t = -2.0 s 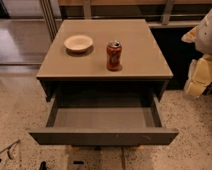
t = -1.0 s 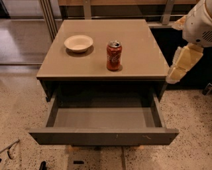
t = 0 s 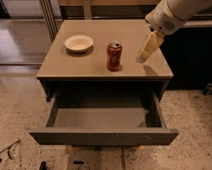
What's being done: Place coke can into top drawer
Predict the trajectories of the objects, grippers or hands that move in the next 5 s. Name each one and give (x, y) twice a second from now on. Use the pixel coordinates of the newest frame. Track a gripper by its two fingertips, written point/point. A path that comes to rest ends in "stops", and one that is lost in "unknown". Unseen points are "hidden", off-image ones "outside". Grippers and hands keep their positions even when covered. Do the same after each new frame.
red coke can: (114, 56) (114, 56) (114, 56) (114, 56) (114, 56) (114, 55) (114, 53) (114, 54) (114, 57) (116, 65) (117, 72)
robot gripper: (139, 61)/(146, 18) (133, 66)/(140, 27) (127, 71)/(134, 36) (121, 68)/(129, 35) (115, 66)/(124, 34) (110, 62)/(118, 36) (109, 57)/(112, 44) (109, 58)/(112, 45) (109, 61)/(112, 48) (111, 70)/(114, 55) (112, 77)/(115, 61)

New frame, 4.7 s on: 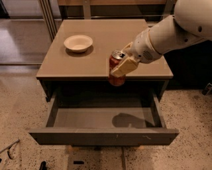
red coke can: (118, 68) (117, 74) (116, 93) (115, 101) (114, 106) (112, 107) (110, 108) (110, 109) stops
robot gripper: (112, 73)/(116, 58) (112, 79)/(115, 63) (110, 99)/(114, 83) (109, 107)/(113, 92) (109, 112)/(111, 96) (108, 113)/(110, 97) (107, 114)/(108, 98) (107, 115)/(107, 100) stops

